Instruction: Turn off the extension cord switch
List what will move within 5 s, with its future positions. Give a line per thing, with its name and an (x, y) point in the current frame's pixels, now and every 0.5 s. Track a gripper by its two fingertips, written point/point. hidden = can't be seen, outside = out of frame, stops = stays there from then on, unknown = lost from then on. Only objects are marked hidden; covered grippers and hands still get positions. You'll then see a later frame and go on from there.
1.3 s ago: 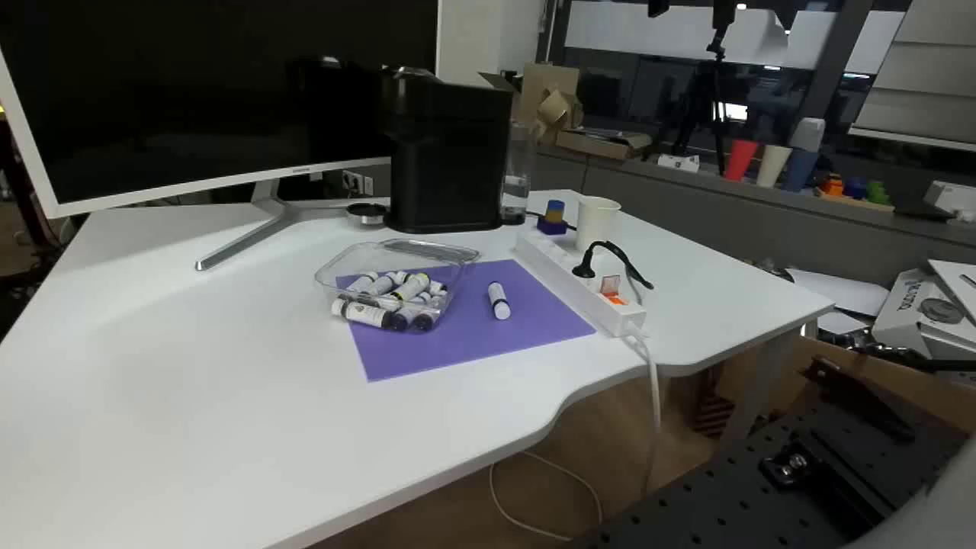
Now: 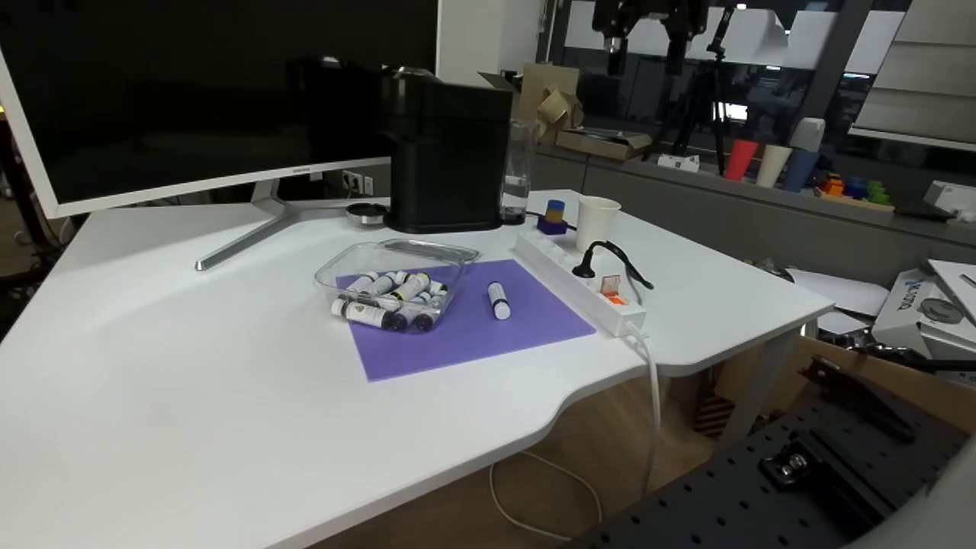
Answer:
black robot gripper: (615, 73)/(673, 75) (601, 167)/(659, 162) (621, 244)/(679, 233) (621, 258)/(661, 252) (622, 272)/(643, 270) (622, 286)/(632, 287) (621, 293)/(630, 295) (611, 299)/(620, 300) (609, 300)/(618, 302) (600, 300)/(609, 302) (588, 290)/(598, 291)

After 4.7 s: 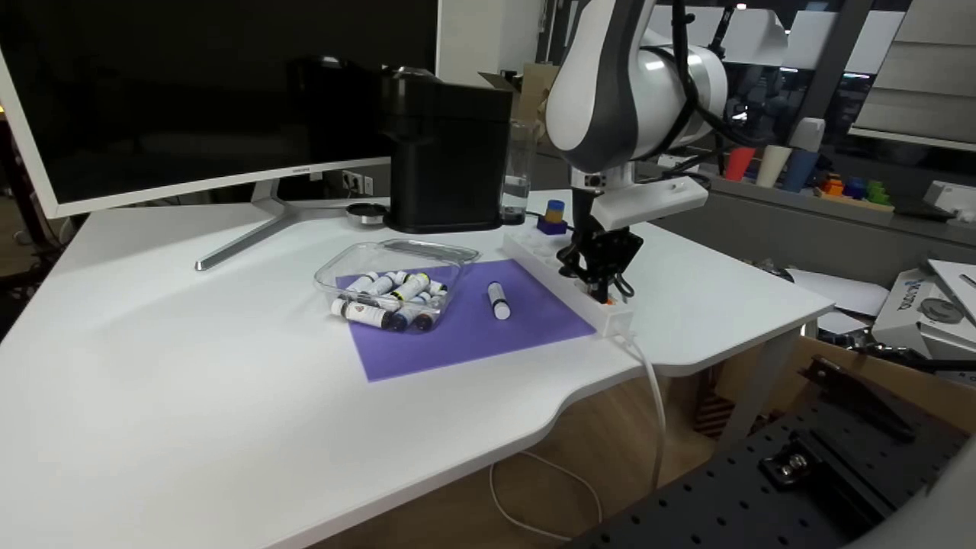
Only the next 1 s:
black robot gripper: (595, 300)/(604, 302) (582, 277)/(594, 278) (572, 198)/(605, 186)

